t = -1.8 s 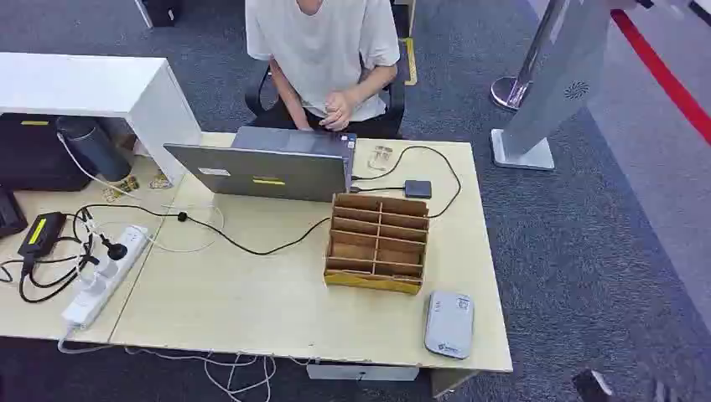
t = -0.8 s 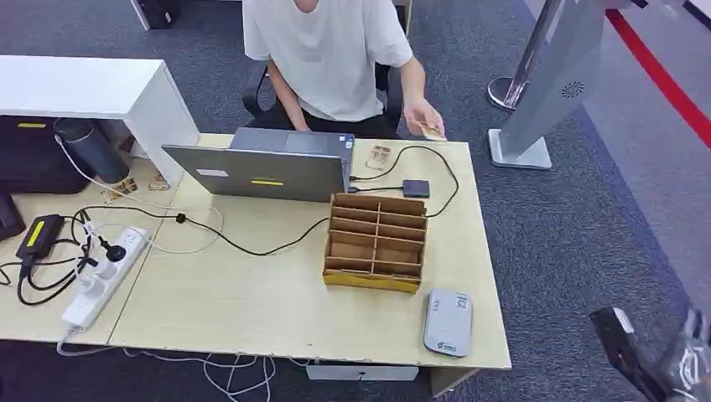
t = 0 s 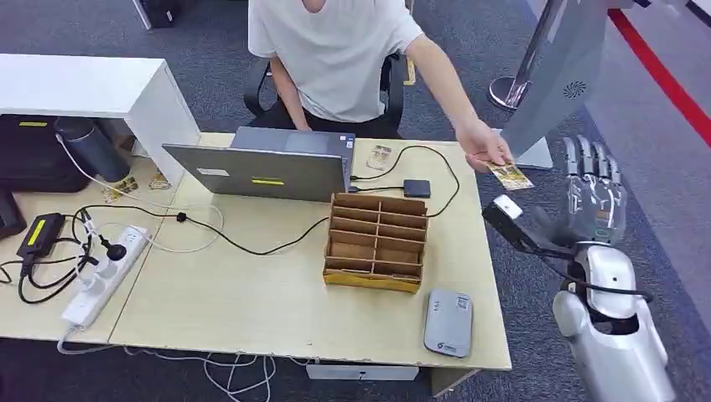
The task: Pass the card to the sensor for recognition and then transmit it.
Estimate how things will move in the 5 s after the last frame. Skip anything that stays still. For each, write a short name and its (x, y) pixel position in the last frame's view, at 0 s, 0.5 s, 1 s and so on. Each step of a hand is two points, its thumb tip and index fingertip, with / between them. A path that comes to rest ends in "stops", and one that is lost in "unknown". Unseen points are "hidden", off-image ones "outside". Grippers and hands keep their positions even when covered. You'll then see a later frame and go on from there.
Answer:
yellow printed card: (510, 175) (514, 171) (513, 168) (511, 165) (515, 182) (529, 278) (493, 324) (463, 345) (472, 321) (512, 173) (462, 164)
human hand: (500, 161)/(512, 162) (505, 161)/(515, 164) (505, 160)/(515, 163) (505, 159)/(515, 161) (337, 19)/(330, 27) (310, 1)/(303, 3) (308, 1)/(302, 3) (304, 1)/(298, 2) (300, 1)/(292, 2) (407, 139)/(439, 147) (396, 139)/(420, 147)
right robot hand: (535, 211)/(568, 138) (527, 203)/(555, 124) (520, 187)/(537, 142) (514, 170)/(519, 159) (513, 188)/(522, 177) (527, 283)/(538, 273) (492, 329)/(500, 318) (462, 350)/(470, 336) (470, 325)/(477, 312) (511, 180)/(520, 168) (495, 199)/(518, 163)

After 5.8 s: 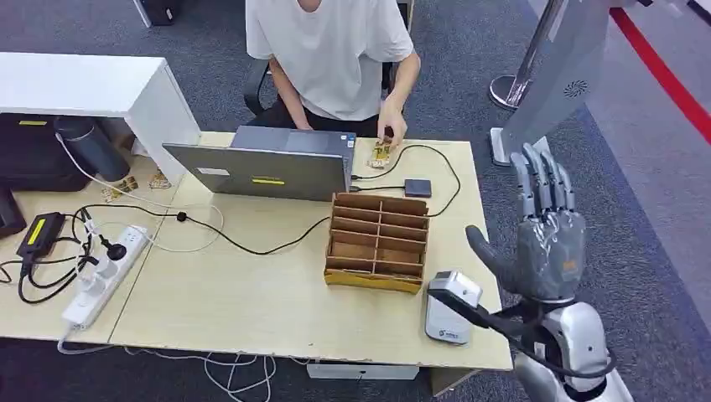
human hand: (380, 140)/(390, 149) (378, 147)/(399, 149) (370, 150)/(383, 153) (364, 157)/(373, 167) (352, 111)/(353, 120) (348, 120)/(348, 130) (373, 129)/(381, 138) stops
right robot hand: (470, 229)/(515, 155) (468, 311)/(507, 242) (434, 338)/(446, 265) (431, 319)/(431, 253) (427, 313)/(426, 249) (420, 307)/(420, 243) (415, 302)/(417, 236) (410, 299)/(413, 234) (405, 299)/(408, 233) (400, 301)/(403, 236) (396, 303)/(399, 238)

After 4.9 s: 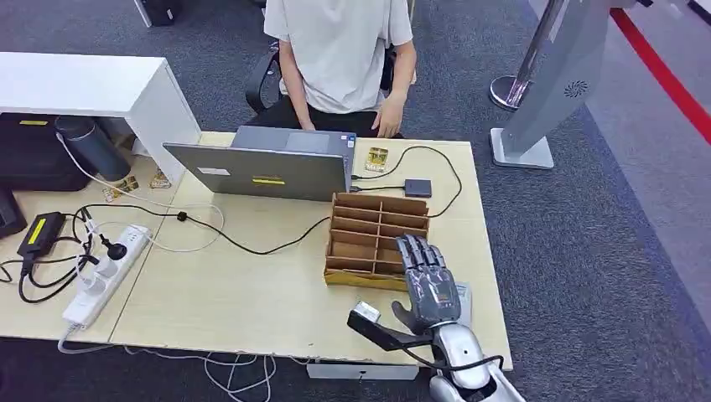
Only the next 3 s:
yellow printed card: hidden hidden hidden hidden (404, 274) (420, 226) (440, 165)
human hand: (372, 129)/(379, 138) (372, 129)/(379, 138) (372, 129)/(379, 138) (372, 129)/(379, 138) (371, 107)/(367, 118) (401, 124)/(395, 137) (439, 153)/(432, 168)
right robot hand: (396, 303)/(399, 239) (397, 300)/(399, 237) (399, 287)/(401, 260) (400, 285)/(402, 272) (405, 268)/(408, 257) (425, 213)/(428, 202) (448, 150)/(451, 139)

